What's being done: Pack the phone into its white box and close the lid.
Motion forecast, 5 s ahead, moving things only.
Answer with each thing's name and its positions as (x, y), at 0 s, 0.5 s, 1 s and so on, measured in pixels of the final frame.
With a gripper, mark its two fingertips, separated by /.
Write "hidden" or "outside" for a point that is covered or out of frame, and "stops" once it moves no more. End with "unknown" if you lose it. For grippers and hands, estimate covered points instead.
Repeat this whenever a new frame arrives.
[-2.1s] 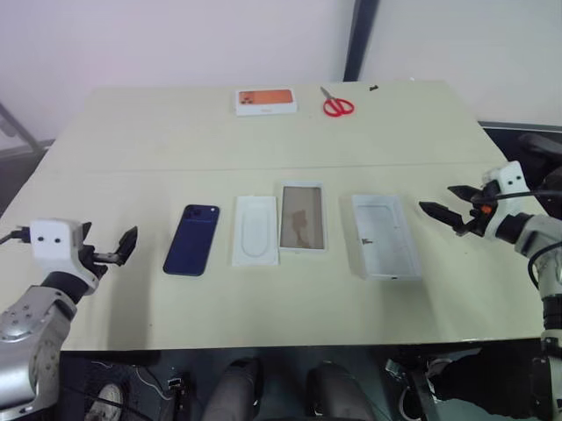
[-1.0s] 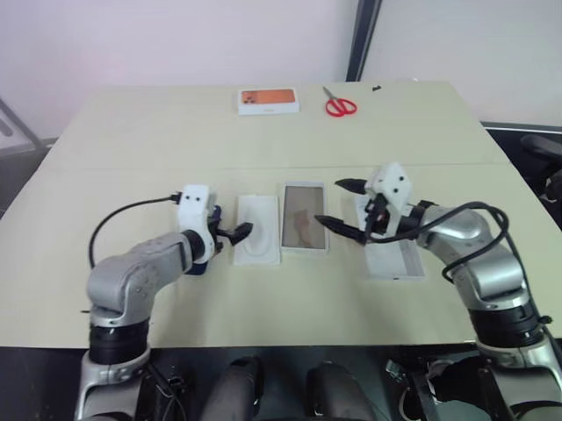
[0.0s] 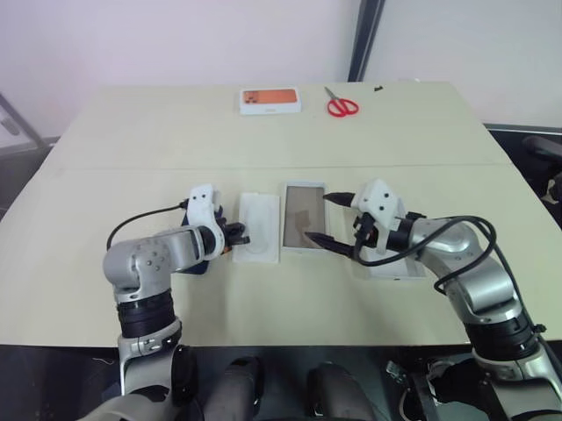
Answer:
white insert tray: (256, 228) (234, 203) (238, 203) (247, 206) (268, 219) (279, 235) stops
white box base with brown interior: (304, 217) (304, 217) (298, 230) (284, 239) (280, 237) stops
left gripper: (245, 227)/(249, 239) (220, 203)/(220, 214) (223, 203)/(222, 215) (232, 205)/(230, 217) (254, 217)/(251, 230) (272, 220)/(268, 227) (230, 217)/(226, 221) (206, 230)/(193, 234) (186, 230)/(161, 234) (175, 228)/(146, 235) (193, 231)/(174, 241)
right gripper: (304, 232)/(322, 196) (295, 268)/(303, 230) (290, 268)/(294, 262) (283, 281)/(286, 265) (296, 283)/(299, 245) (299, 262)/(306, 225) (276, 219)/(278, 216) (255, 222)/(261, 217) (232, 228)/(240, 221) (214, 237)/(222, 226) (208, 255)/(217, 230)

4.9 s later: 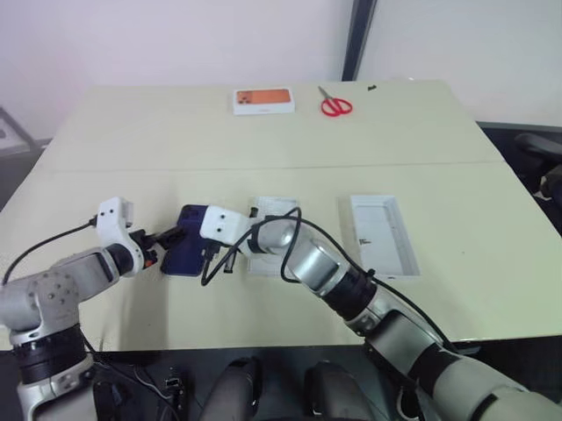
dark blue phone: (191, 239) (215, 240) (222, 241) (226, 242) (227, 242) (226, 243) (228, 241) (225, 232) (257, 223) (281, 225) (288, 230)
white insert tray: (275, 236) (278, 236) (283, 237) (289, 237) (292, 238) (292, 238) (292, 238) (292, 238) (296, 238) (298, 238) hidden
white box base with brown interior: (276, 237) (278, 237) (283, 238) (289, 239) (292, 239) stops
left gripper: (187, 230)/(169, 241) (216, 235)/(197, 241) (225, 235)/(205, 243) (231, 235)/(210, 244) (235, 235)/(215, 245) (229, 230)/(215, 242) (220, 230)/(216, 238) (212, 222)/(210, 230) (244, 212)/(241, 220) (267, 212)/(264, 220) (268, 214)/(264, 222)
right gripper: (204, 254)/(212, 231) (226, 257)/(235, 230) (236, 258)/(243, 230) (244, 260)/(247, 232) (247, 261)/(249, 232) (246, 262)/(247, 232) (249, 260)/(250, 231) (291, 259)/(291, 244) (316, 254)/(319, 239) (336, 241)/(338, 236) (336, 236)/(339, 232)

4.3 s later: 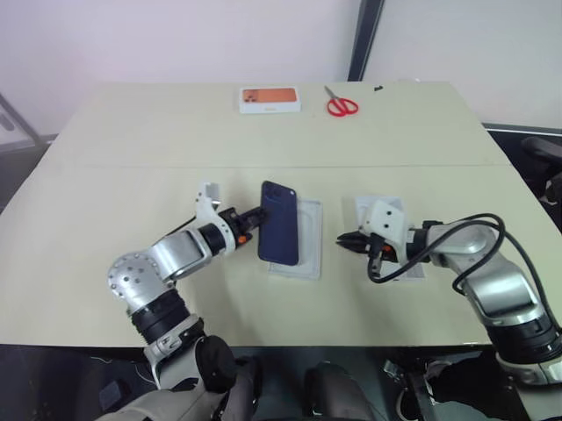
dark blue phone: (278, 223) (285, 228) (292, 233) (297, 238) (308, 236) (327, 241) (339, 246) (340, 246) (340, 246) (337, 246) (333, 245)
white box base with brown interior: (297, 239) (297, 239) (297, 239) (297, 239) (308, 238) (327, 243) (339, 247) (340, 247) (340, 247) (338, 247) (334, 246)
white box lid with blue phone picture: (386, 238) (386, 238) (386, 238) (386, 238) (390, 238) (398, 240) (404, 239) (404, 239) (397, 228) (352, 227) (285, 236)
left gripper: (266, 210)/(263, 219) (267, 213)/(264, 221) (269, 216)/(264, 223) (257, 224)/(252, 228) (281, 246)/(278, 249) (303, 255)/(300, 257) (314, 261)/(312, 264) (306, 263)/(306, 269) (302, 265)/(303, 273) (287, 247)/(289, 254) (262, 215)/(265, 220)
right gripper: (335, 243)/(337, 238) (336, 238)/(338, 234) (337, 234)/(339, 230) (337, 230)/(340, 226) (335, 244)/(336, 239) (351, 255)/(352, 250) (366, 259)/(370, 249) (371, 253)/(381, 243) (375, 241)/(382, 236) (339, 233)/(343, 234) (276, 232)/(282, 237)

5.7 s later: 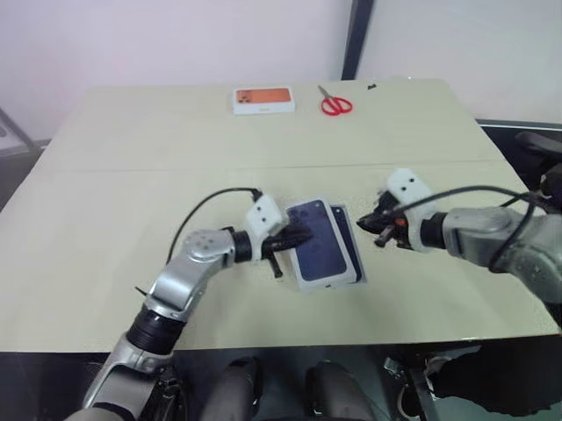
white box lid with blue phone picture: (320, 244) (320, 244) (329, 242) (335, 242) (336, 244) (331, 245) (342, 246) stops
left gripper: (311, 230)/(313, 235) (294, 246)/(293, 250) (299, 246)/(298, 250) (305, 241)/(306, 246) (310, 245)/(310, 249) (298, 240)/(300, 245) (311, 238)/(313, 242) (308, 237)/(311, 240) (306, 229)/(308, 232) (306, 239)/(307, 242) (310, 245)/(313, 248)
right gripper: (357, 223)/(359, 219) (349, 229)/(351, 225) (352, 232)/(354, 227) (360, 236)/(362, 232) (360, 241)/(362, 238) (358, 232)/(361, 229) (363, 228)/(364, 225) (360, 226)/(362, 223) (357, 220)/(359, 217) (363, 239)/(364, 236) (364, 239)/(366, 236)

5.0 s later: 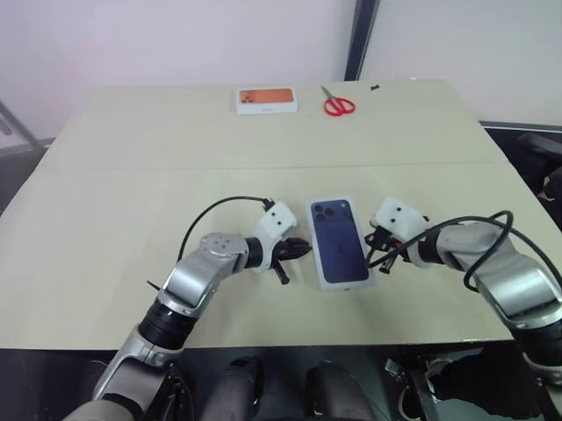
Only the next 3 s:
left gripper: (310, 245)/(313, 248) (311, 242)/(313, 246) (311, 239)/(313, 243) (311, 238)/(313, 241) (311, 213)/(313, 217) (319, 211)/(320, 214) (245, 206)/(249, 209)
right gripper: (364, 239)/(366, 236) (365, 239)/(367, 235) (365, 238)/(367, 234) (364, 236)/(366, 232) (375, 229)/(377, 225) (362, 257)/(364, 254) (377, 200)/(380, 197)

